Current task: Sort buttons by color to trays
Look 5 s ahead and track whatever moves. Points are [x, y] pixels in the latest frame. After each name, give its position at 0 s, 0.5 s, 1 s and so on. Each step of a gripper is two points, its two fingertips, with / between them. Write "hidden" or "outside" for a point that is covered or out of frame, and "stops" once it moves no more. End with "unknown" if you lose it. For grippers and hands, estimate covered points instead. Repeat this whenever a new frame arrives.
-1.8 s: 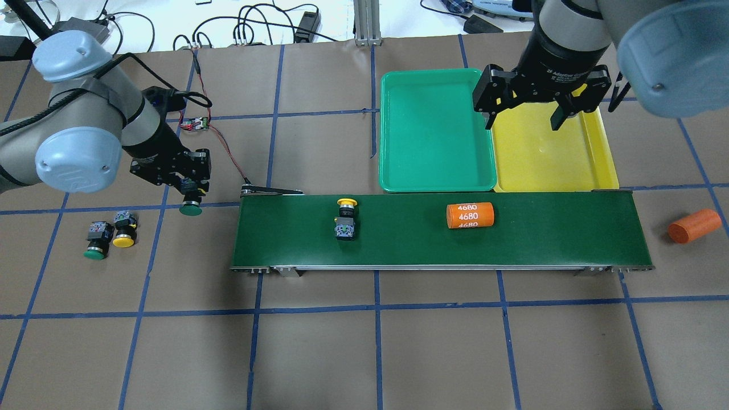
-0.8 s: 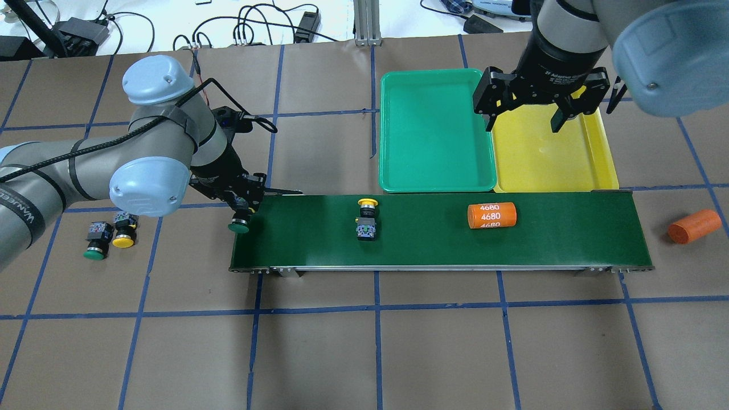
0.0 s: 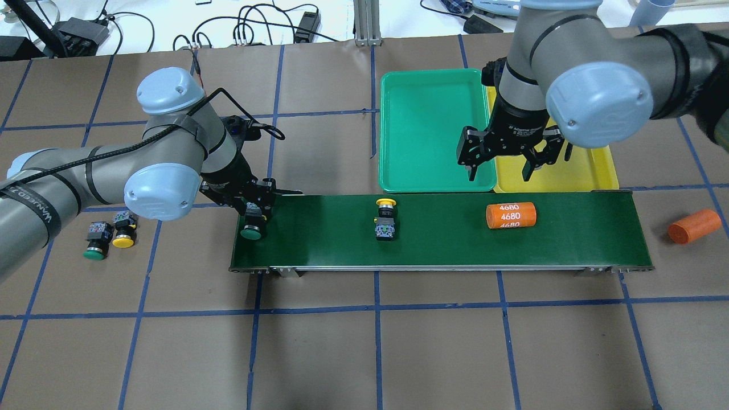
green push button: [253, 222] [264, 220] [276, 219] [287, 219] [297, 219] [307, 220] [318, 219] [328, 219] [339, 219] [349, 219] [359, 219]
yellow push button: [385, 219] [396, 219] [407, 219] [419, 219] [429, 219] [439, 219] [451, 219] [461, 219] [473, 219] [483, 219] [493, 219]
yellow push button: [124, 229] [124, 229] [124, 229] [124, 229] [124, 229] [124, 229] [126, 229] [128, 226] [130, 215] [156, 197] [206, 199]
orange cylinder marked 4680: [511, 215] [522, 215] [532, 215] [544, 215] [554, 215] [564, 215] [575, 215] hidden hidden hidden hidden
robot's left gripper: [243, 213]/[265, 214] [230, 205]/[271, 206] [164, 191]/[210, 190] [98, 206]/[143, 199] [101, 220]/[143, 212] [104, 227]/[145, 219] [109, 230]/[147, 222] [120, 228]/[138, 224] [122, 214]/[141, 211] [146, 192]/[165, 188] [201, 194]/[221, 192]
robot's right gripper: [473, 174]/[522, 175] [470, 200]/[517, 198] [472, 208]/[517, 206] [472, 210]/[516, 208] [481, 211]/[524, 208] [488, 206]/[532, 201] [487, 208]/[531, 203] stops

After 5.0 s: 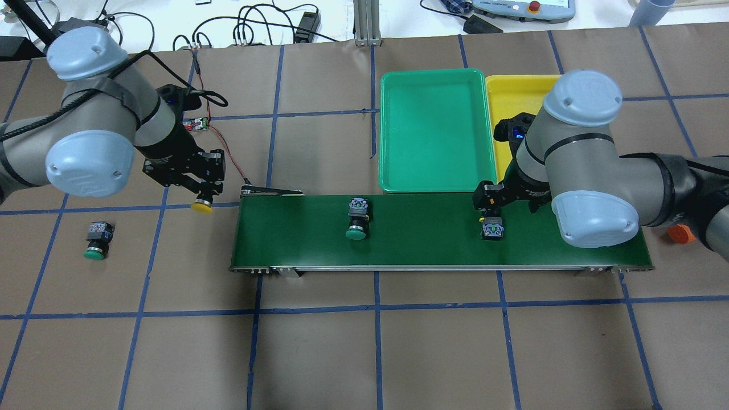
green push button: [359, 219] [367, 219] [377, 219] [388, 219] [398, 219] [409, 219] [420, 219] [431, 218] [442, 218] [453, 218] [464, 218]
yellow push button: [492, 219] [502, 219] [517, 199] [531, 177] [546, 156] [578, 139] [584, 146] [583, 153] [582, 155] [582, 155] hidden
yellow push button: [204, 197] [237, 220] [250, 222] [260, 221] [271, 221] [282, 221] [293, 221] [303, 221] [313, 221] [324, 221] [336, 221]
orange cylinder marked 4680: hidden hidden hidden hidden [662, 192] [665, 197] [672, 205] stops
plain orange cylinder: [694, 226] [694, 226] [701, 234] [710, 243] [719, 253] hidden hidden hidden [727, 274] stops
robot's left gripper: [197, 193]/[217, 190] [231, 216]/[250, 215] [242, 218]/[261, 216] [233, 215]/[266, 211] [183, 183]/[229, 176] [90, 184]/[137, 177] [56, 219]/[101, 213] [71, 222]/[112, 222] [79, 222]/[117, 224] [88, 226]/[115, 228] [98, 221]/[114, 221]
robot's right gripper: [485, 211]/[528, 208] [485, 219]/[527, 216] [489, 236]/[521, 234] [497, 229]/[517, 228] [528, 177]/[549, 175] [575, 155]/[593, 151] [583, 161]/[600, 156] [581, 161]/[608, 153] [579, 170]/[609, 164] [564, 195]/[597, 190] [505, 204]/[539, 201]

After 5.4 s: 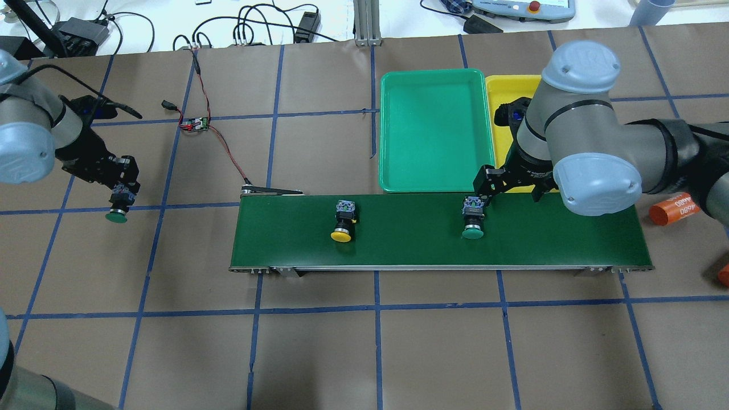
green push button: [473, 218] [483, 218] [494, 218] [500, 218] [499, 198] [491, 179] [479, 168] [466, 157] [460, 151] stops
yellow push button: [344, 221] [355, 221] [365, 221] [375, 221] [386, 221] [396, 221] [406, 221] [416, 221] [426, 221] [437, 221] [447, 221]
green push button: [121, 203] [161, 182] [205, 182] [235, 200] [245, 210] [254, 212] [264, 213] [275, 214] [285, 214] [296, 213] [306, 213]
robot's left gripper: [116, 191]/[133, 191] [149, 162]/[168, 161] [204, 171]/[223, 169] [228, 188]/[246, 186] [236, 201]/[254, 200] [237, 199]/[267, 198] [224, 197]/[268, 195] [189, 156]/[242, 153] [158, 163]/[219, 159] [158, 191]/[217, 186] [139, 190]/[199, 183]
robot's right gripper: [487, 200]/[531, 197] [485, 201]/[530, 198] [481, 209]/[524, 208] [486, 217]/[515, 216] [491, 203]/[510, 203] [482, 152]/[500, 152] [468, 136]/[485, 136] [461, 138]/[491, 136] [473, 140]/[507, 137] [508, 161]/[544, 156] [514, 202]/[557, 197]

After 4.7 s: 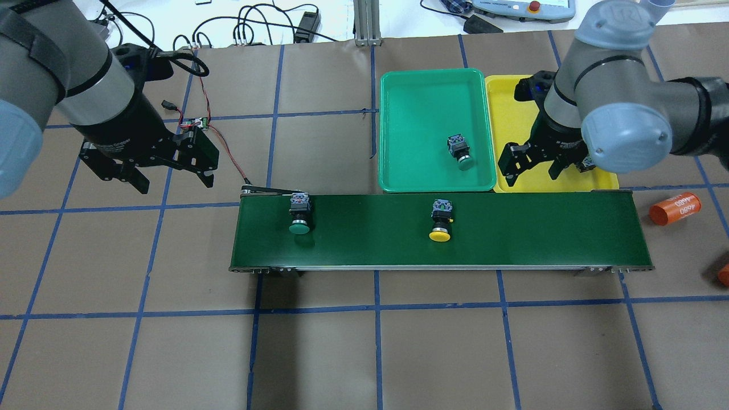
yellow push button: [441, 221] [452, 221] [462, 221] [473, 221] [483, 221] [494, 221] [504, 221] [515, 221] [525, 220] [542, 195] [558, 170]
green push button: [300, 213] [309, 213] [319, 213] [329, 213] [340, 213] [350, 213] [360, 213] [371, 213] [380, 213] [391, 213] [402, 213]
robot's right gripper: [511, 181]/[548, 176] [519, 207]/[565, 203] [522, 212]/[568, 209] [521, 208]/[567, 207] [519, 202]/[566, 201] [513, 204]/[560, 203] [503, 208]/[548, 208] [501, 209]/[545, 210] [509, 210]/[535, 210] [514, 188]/[533, 188] [535, 143]/[553, 140]

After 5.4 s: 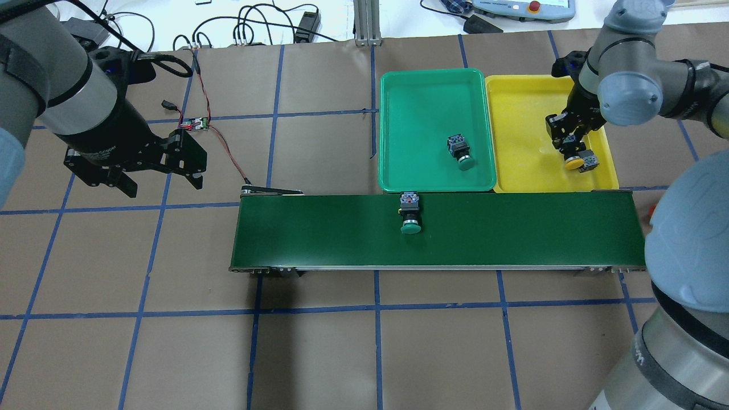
green push button: [410, 213] [421, 213] [431, 213] [442, 213] [452, 213] [462, 213] [472, 213] [482, 213] [491, 213] [504, 213] [509, 213]
robot's right gripper: [557, 144]/[573, 140] [553, 144]/[586, 137] [558, 139]/[598, 130] [555, 170]/[598, 162] [532, 200]/[572, 195] [507, 205]/[547, 201] [504, 205]/[544, 203] [488, 206]/[527, 204] [484, 207]/[523, 205] stops

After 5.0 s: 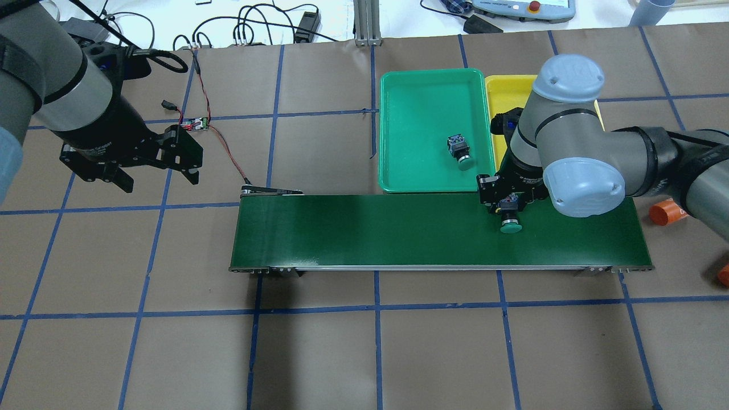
green push button: [509, 213] [506, 205] [488, 170] [442, 139] [435, 138] [433, 143] [433, 149] stops
robot's left gripper: [132, 188]/[192, 180] [126, 188]/[187, 181] [128, 189]/[189, 182] [129, 189]/[189, 183] [127, 190]/[188, 183] [118, 189]/[180, 184] [119, 186]/[181, 180] [132, 181]/[192, 174] stops
robot's right gripper: [488, 207]/[519, 206] [497, 205]/[517, 204] [483, 167]/[503, 166] [432, 134]/[451, 131] [423, 133]/[441, 129] [424, 133]/[445, 129] [438, 126]/[461, 121] [482, 128]/[528, 120] [497, 134]/[560, 125] [497, 137]/[560, 129] [496, 127]/[559, 119]

